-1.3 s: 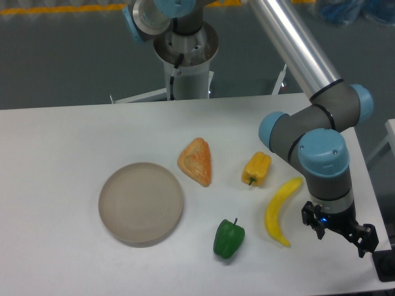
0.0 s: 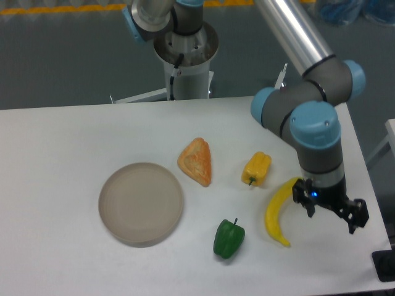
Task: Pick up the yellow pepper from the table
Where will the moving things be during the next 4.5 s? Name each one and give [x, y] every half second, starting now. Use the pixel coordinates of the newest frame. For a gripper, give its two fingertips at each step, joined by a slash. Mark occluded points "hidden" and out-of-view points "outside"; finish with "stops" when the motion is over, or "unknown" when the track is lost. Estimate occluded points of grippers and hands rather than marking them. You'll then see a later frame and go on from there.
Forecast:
yellow pepper: [256, 169] [256, 169] [256, 169] [256, 169] [256, 169] [256, 169] [256, 169] [255, 169] [264, 171] [286, 173]
gripper: [352, 228]/[313, 212] [346, 187]/[308, 173] [325, 163]/[294, 146] [289, 152]/[261, 138] [283, 159]/[254, 146] [278, 166]/[250, 151] [272, 168]/[245, 153] [264, 167]/[250, 160] [265, 168]/[255, 162] [301, 171]/[289, 166]

